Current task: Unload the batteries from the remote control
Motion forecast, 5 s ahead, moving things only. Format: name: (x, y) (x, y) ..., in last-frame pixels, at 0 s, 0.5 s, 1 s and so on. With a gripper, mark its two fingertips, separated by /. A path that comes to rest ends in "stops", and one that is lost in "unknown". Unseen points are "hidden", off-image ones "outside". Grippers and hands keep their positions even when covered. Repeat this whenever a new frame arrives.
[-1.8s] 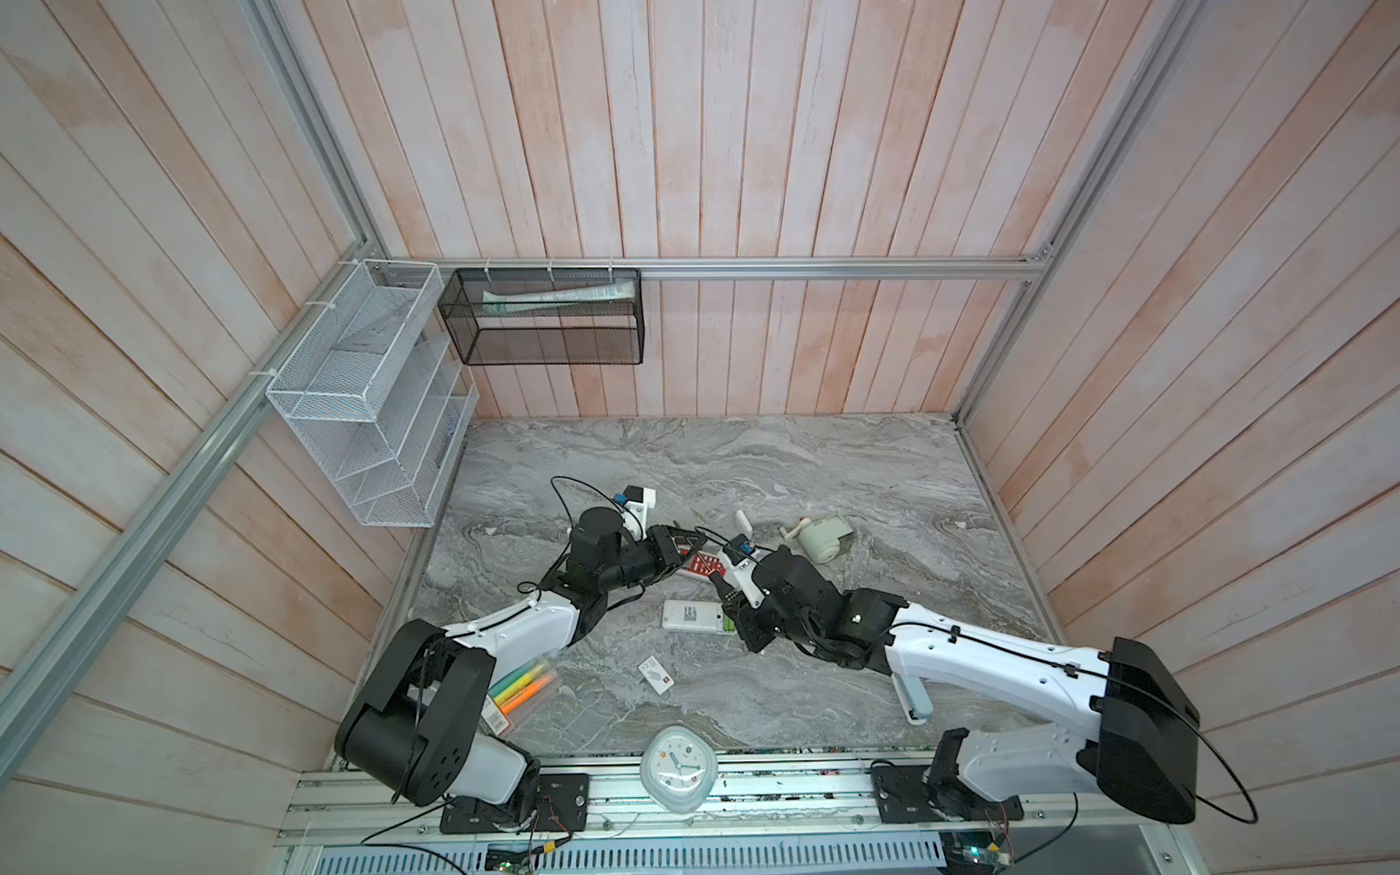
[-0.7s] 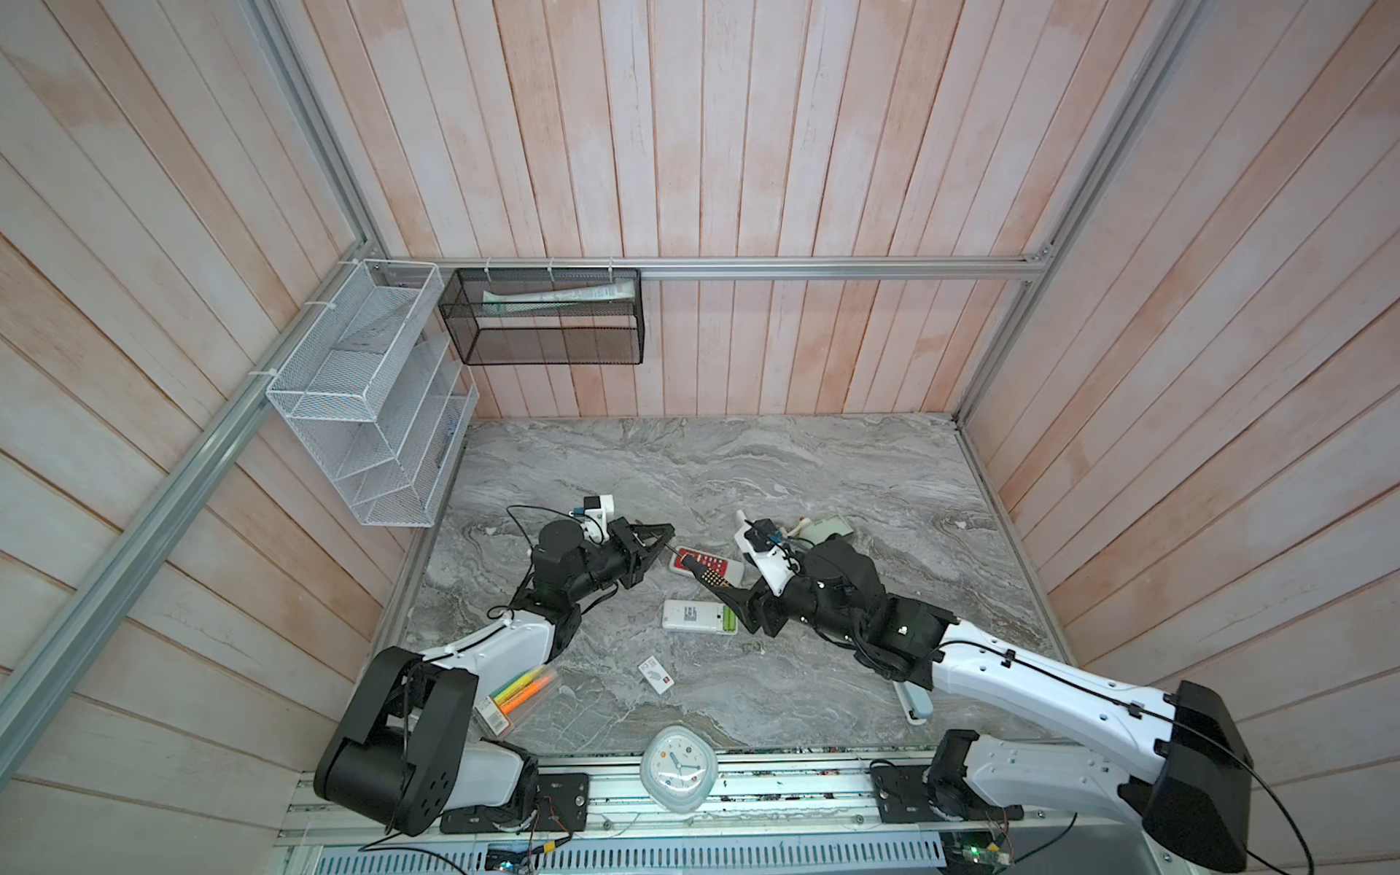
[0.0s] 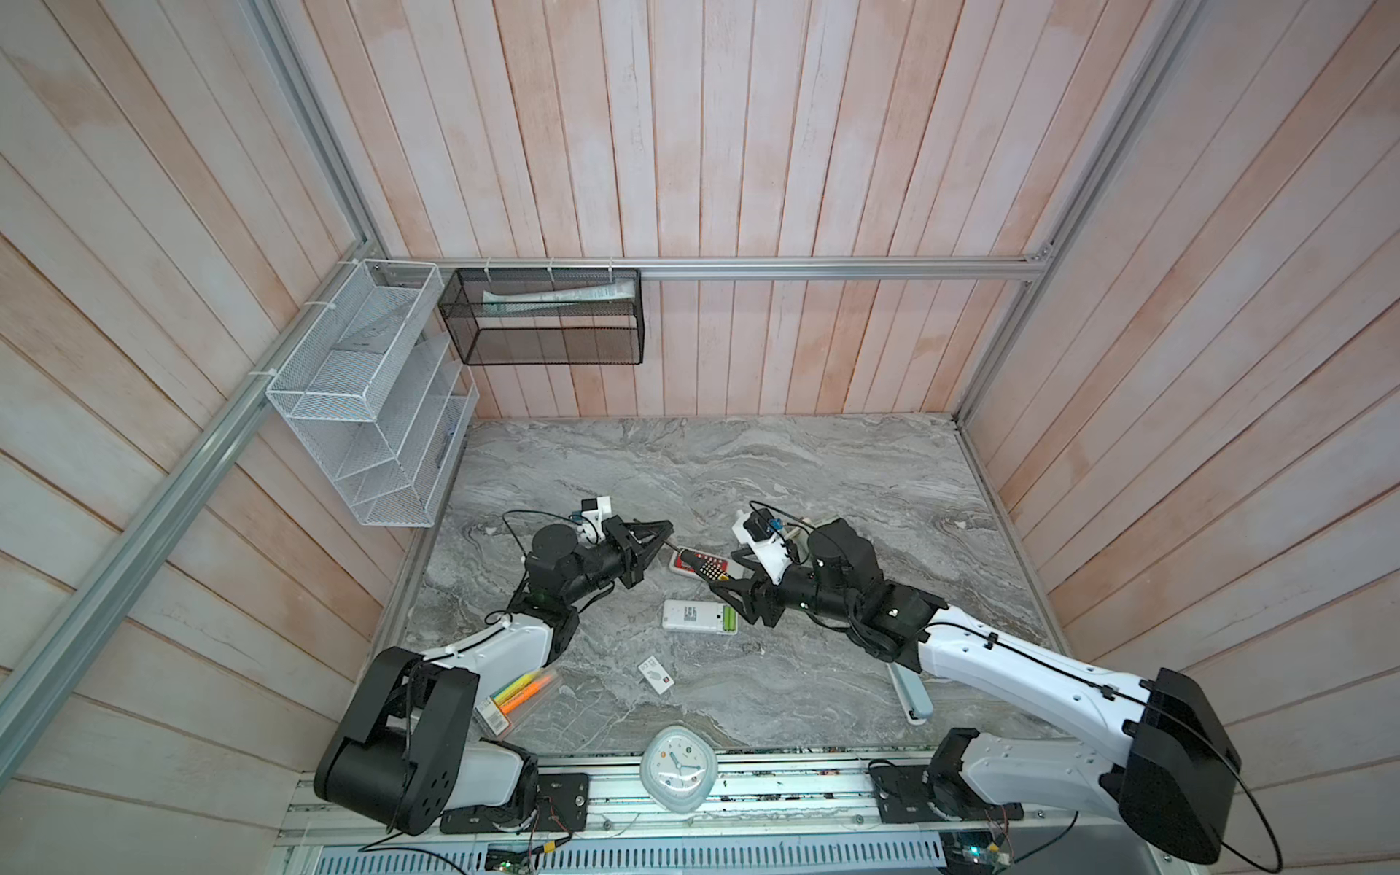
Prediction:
black and yellow screwdriver: (698, 567) (698, 562) (698, 561) (699, 562) (725, 561) (759, 563) (770, 567) (770, 567) (773, 570) (770, 581) (758, 604)
left gripper: (672, 525)/(667, 534) (669, 523)/(665, 532) (668, 523)/(665, 532) (671, 522)/(665, 541) (679, 531)/(670, 555) (689, 572)/(679, 599) (689, 608)/(668, 635) (689, 608)/(677, 639) (688, 607)/(682, 638) (679, 606)/(681, 635) (669, 606)/(678, 633)
right gripper: (709, 586)/(717, 575) (702, 577)/(711, 564) (701, 576)/(711, 563) (701, 576)/(712, 563) (737, 581)/(746, 571) (769, 584)/(779, 577) (779, 586)/(790, 580) (779, 586)/(790, 580) (781, 590)/(792, 584) (779, 598)/(790, 591) (767, 618)/(777, 612)

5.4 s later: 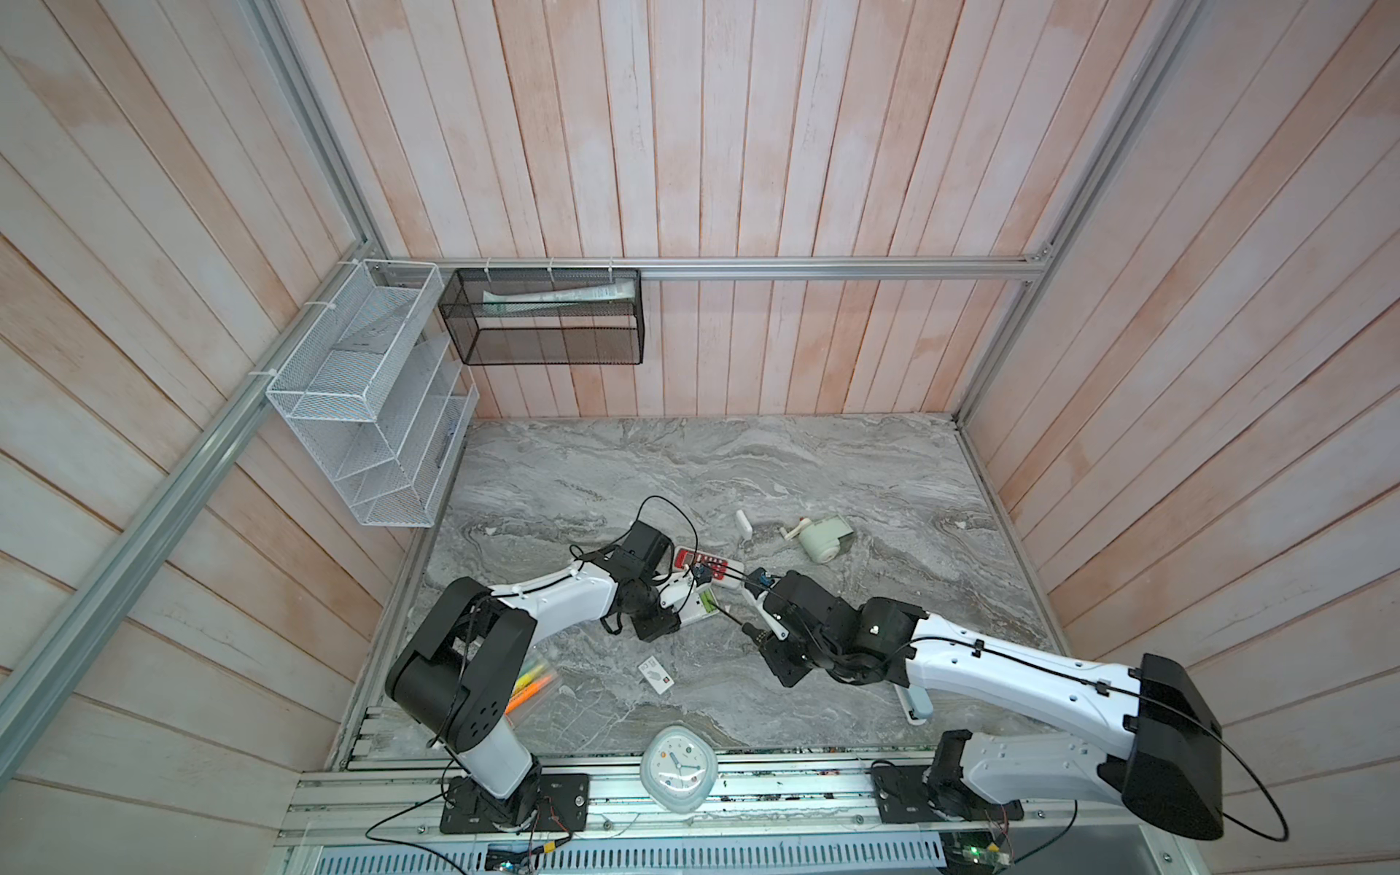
black and yellow screwdriver: (746, 628) (741, 633) (739, 634) (739, 634) (740, 637) (741, 644) (738, 645) (734, 639) (731, 628) (728, 639) (724, 654)
right gripper: (755, 641)/(763, 634) (749, 645)/(757, 638) (746, 645)/(755, 639) (745, 645)/(754, 639) (744, 650)/(753, 643) (744, 661)/(755, 654) (742, 666)/(753, 659) (738, 661)/(750, 655) (733, 652)/(746, 647) (730, 659)/(742, 653) (726, 667)/(737, 661)

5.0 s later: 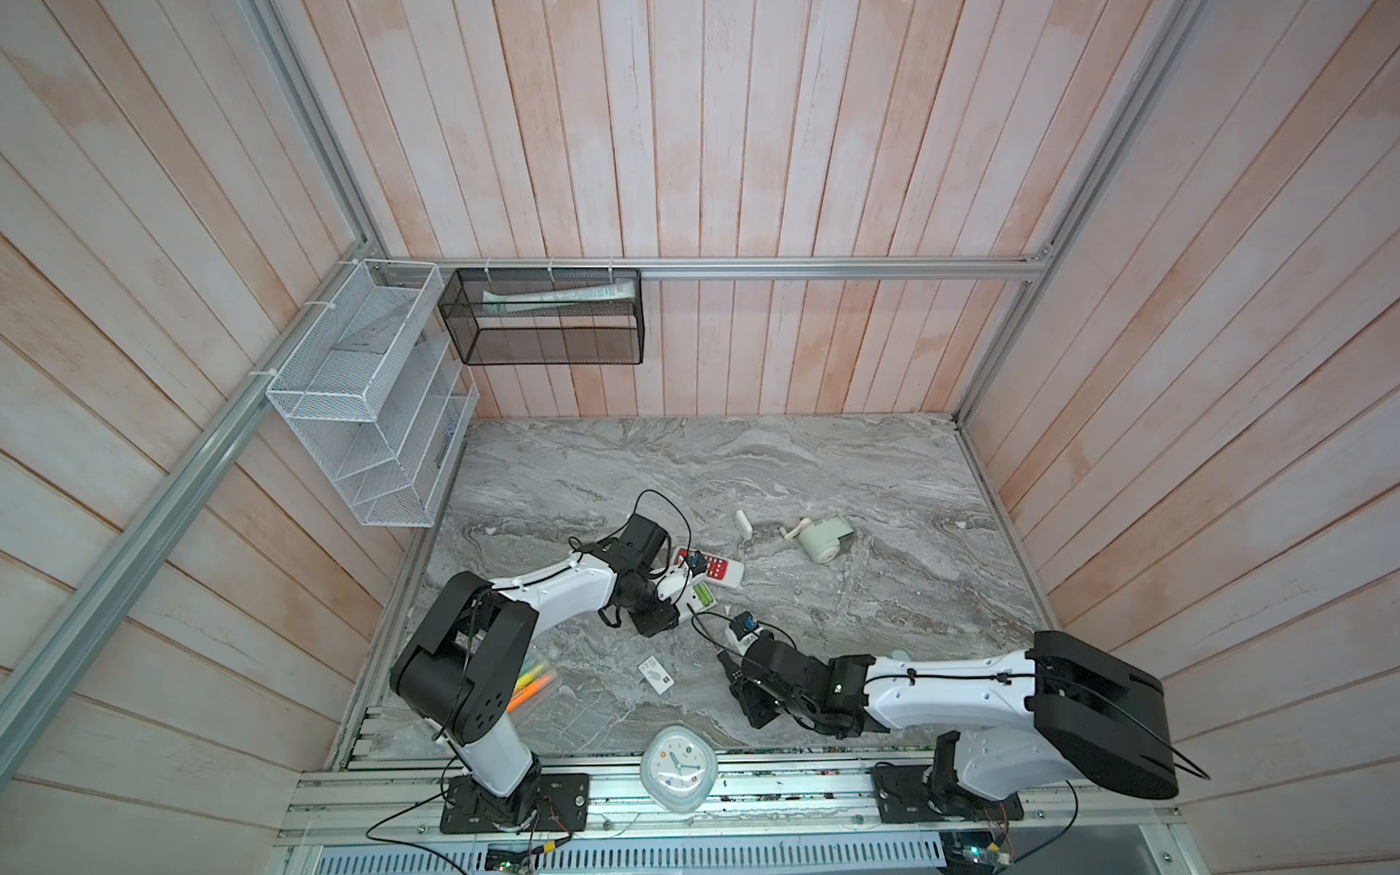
black and yellow screwdriver: (724, 654) (726, 647) (735, 634) (731, 636) (727, 639) (724, 637) stops
white remote control: (680, 608) (682, 608) (685, 606) (687, 605) (689, 604) (691, 602) (693, 602) (693, 602) (685, 599) (665, 595) (637, 586)
left gripper: (658, 604)/(672, 628) (658, 604)/(672, 628) (658, 606)/(672, 630) (659, 607)/(674, 630) (661, 608)/(676, 630) (665, 608)/(680, 628) (669, 606)/(685, 628) (669, 606)/(685, 628) (663, 604)/(678, 626) (645, 597)/(663, 617) (624, 585)/(641, 607)

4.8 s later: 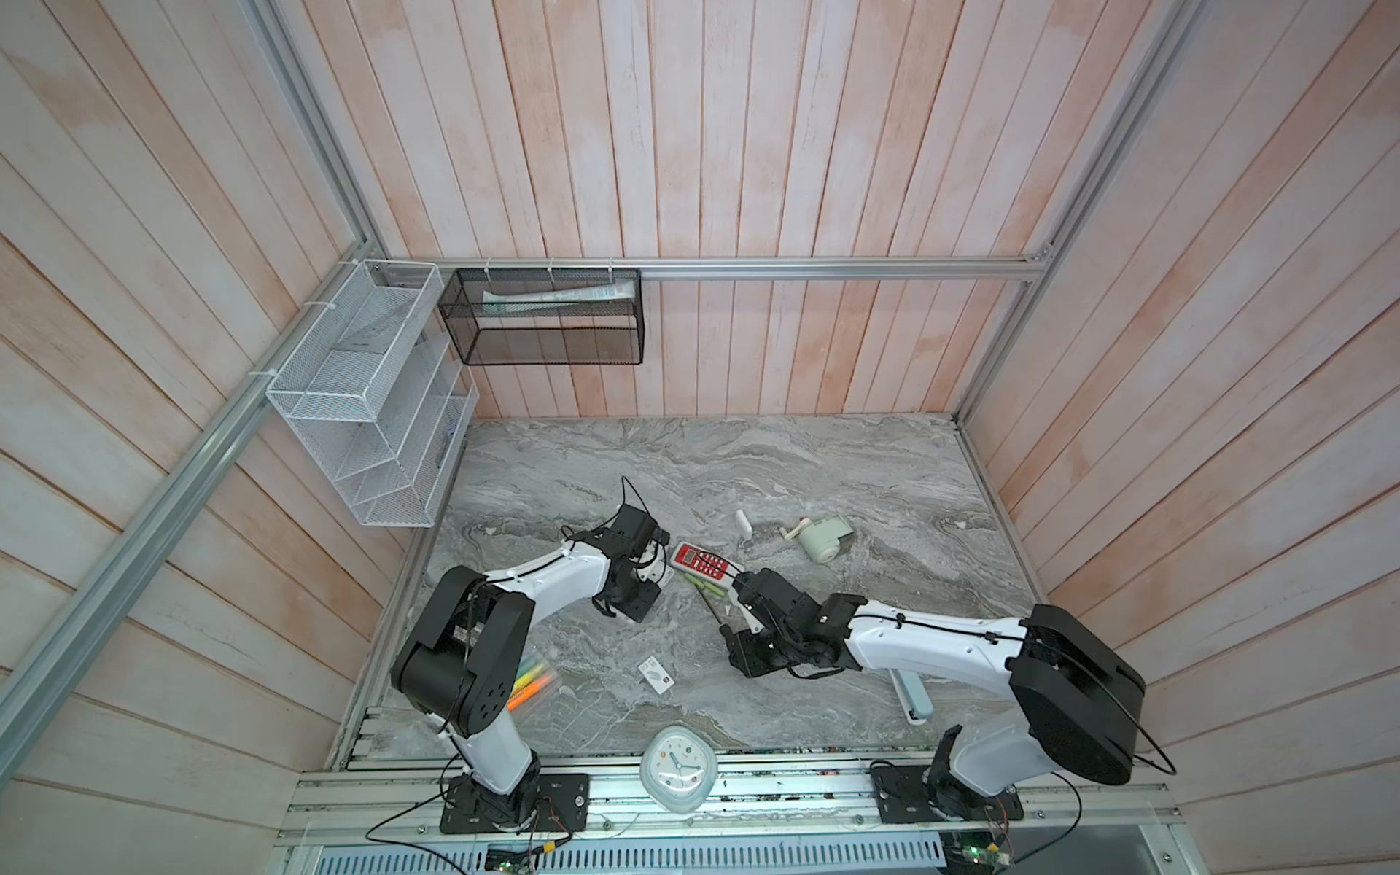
black and yellow screwdriver: (724, 626) (724, 626) (787, 604) (802, 604) stops
left gripper: (630, 588)/(647, 610) (615, 580)/(632, 602) (617, 575)/(634, 599) (648, 542)/(643, 579) (653, 528)/(652, 567) (673, 530)/(672, 569) (702, 527)/(698, 567) (719, 535)/(710, 572) (724, 540)/(717, 577) (735, 529)/(726, 564) (742, 534)/(717, 560)
right gripper: (724, 641)/(735, 634) (726, 641)/(737, 634) (785, 619)/(798, 617) (796, 617)/(813, 613) (795, 615)/(815, 611) (786, 600)/(811, 599) stops

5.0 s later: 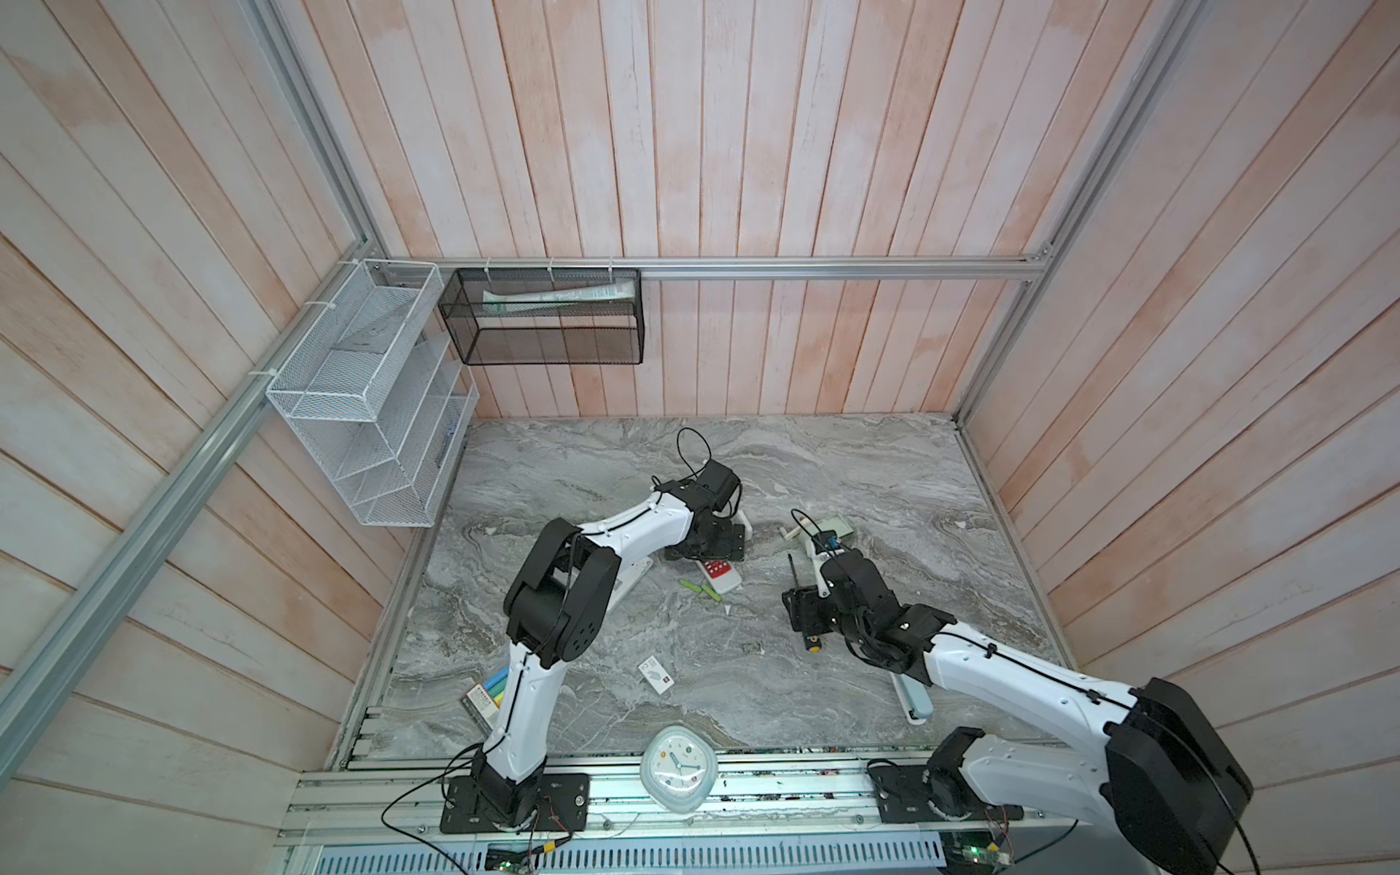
red and white remote control: (713, 562) (715, 560) (719, 560) (720, 558) (705, 548) (694, 540) (696, 540) (703, 531) (721, 519) (738, 516) (741, 514)
left gripper: (742, 534)/(717, 560) (742, 545)/(706, 560) (743, 553)/(699, 556) (742, 553)/(698, 554) (727, 543)/(686, 545) (717, 537)/(674, 540) (715, 545)/(676, 547) (719, 534)/(688, 538) (736, 518)/(712, 527) (753, 516)/(729, 527) (758, 514)/(732, 525)
right gripper: (781, 595)/(807, 597) (783, 599)/(807, 601) (789, 603)/(809, 611) (790, 604)/(809, 614) (792, 604)/(809, 615) (790, 604)/(809, 615) (789, 604)/(809, 615) (779, 597)/(799, 619) (759, 576)/(782, 611) (739, 554)/(767, 586) (739, 544)/(766, 575)

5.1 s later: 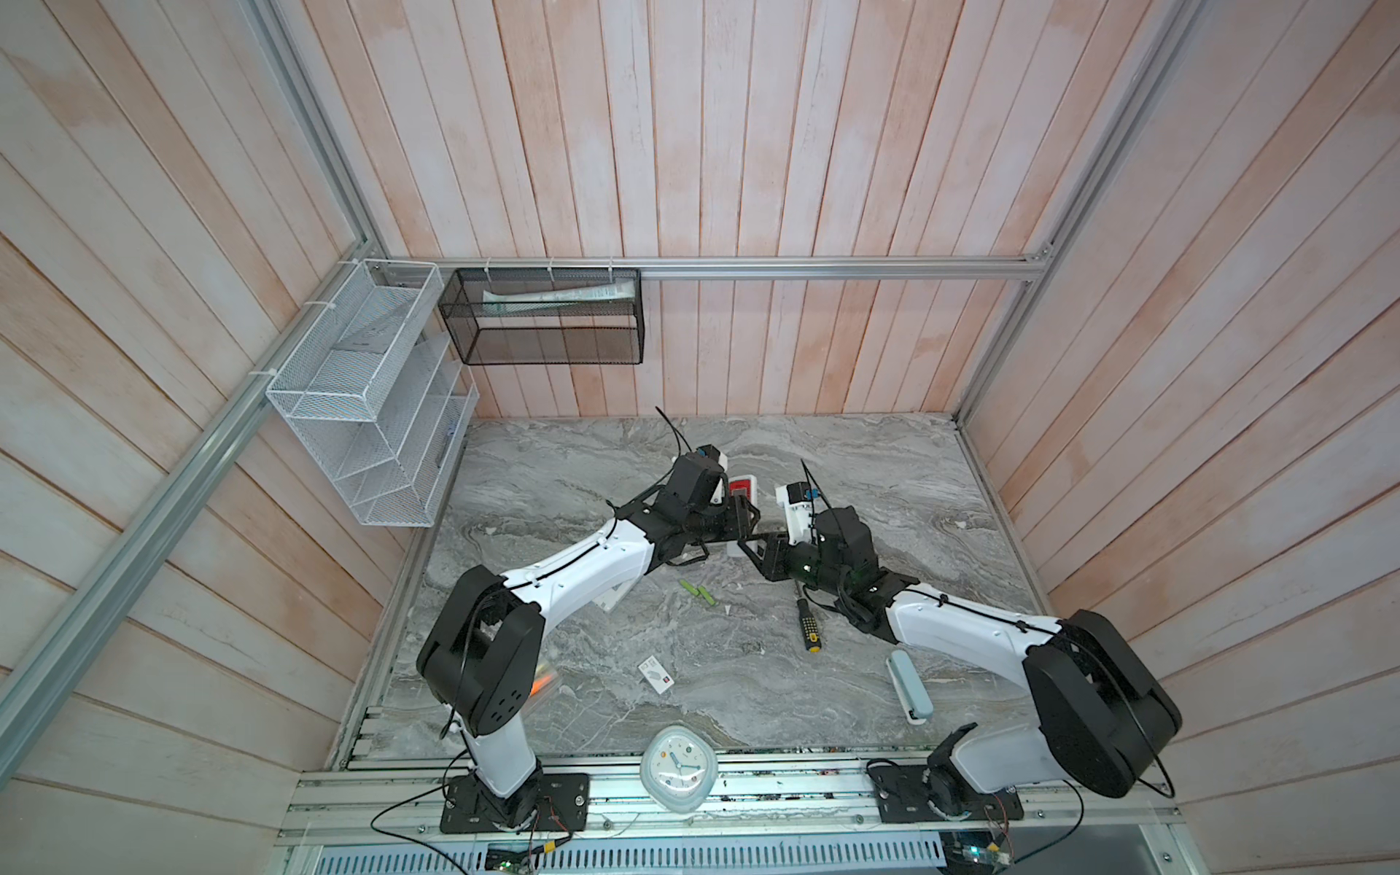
red and white remote control: (742, 514) (738, 514) (726, 527) (709, 540) (711, 535) (713, 530) (715, 529) (717, 528) (713, 528) stops
left gripper: (759, 514)/(733, 525) (746, 500)/(732, 520) (710, 484)/(706, 516) (683, 493)/(672, 519) (691, 505)/(678, 527) (699, 518)/(684, 535) (704, 520)/(686, 536) (706, 521)/(687, 538) (703, 521)/(683, 539) stops
right gripper: (739, 542)/(766, 573) (738, 542)/(761, 558) (730, 551)/(747, 549) (722, 558)/(735, 553) (727, 553)/(739, 546) (732, 547)/(743, 539) (735, 545)/(746, 536) (737, 543)/(748, 534) (737, 551)/(747, 544) (736, 561)/(745, 556) (735, 571)/(744, 568)

